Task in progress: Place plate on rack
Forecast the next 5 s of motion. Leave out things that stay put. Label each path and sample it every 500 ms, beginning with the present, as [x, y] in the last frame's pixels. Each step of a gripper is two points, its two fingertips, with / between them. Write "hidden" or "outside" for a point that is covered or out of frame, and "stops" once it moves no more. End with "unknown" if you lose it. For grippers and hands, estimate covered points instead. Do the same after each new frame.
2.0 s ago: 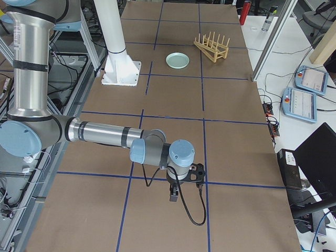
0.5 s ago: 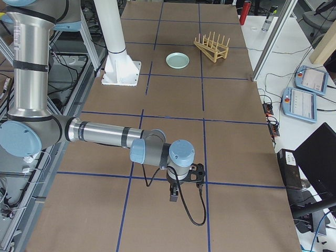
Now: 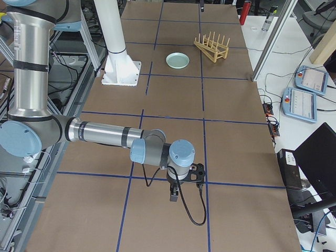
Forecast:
pale green plate: [177, 60] [177, 60] [177, 60] [177, 60] [177, 60] [177, 60] [184, 54] [196, 44] [207, 33] [214, 29] [221, 25]
robot's left gripper: [202, 10]/[202, 15] [198, 34]/[200, 39] [192, 53]/[195, 60] [185, 63]/[187, 68] [181, 67]/[182, 70] [179, 68]/[180, 70] [179, 67]/[179, 67] [186, 55]/[186, 55] [208, 32]/[208, 32] [222, 16]/[222, 16] [224, 14]/[224, 14]

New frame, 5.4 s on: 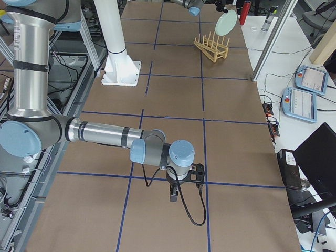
pale green plate: [226, 23] [226, 27] [224, 31] [222, 36] [222, 37] stops
robot's left gripper: [226, 16]/[226, 15] [227, 20]/[227, 20] [224, 26]/[224, 26] [223, 30]/[223, 30] [222, 31]/[222, 30] [219, 32]/[222, 26] [212, 29]/[215, 27] [205, 17]/[204, 20] [196, 1]/[194, 5] outside/[188, 3] outside/[187, 3]

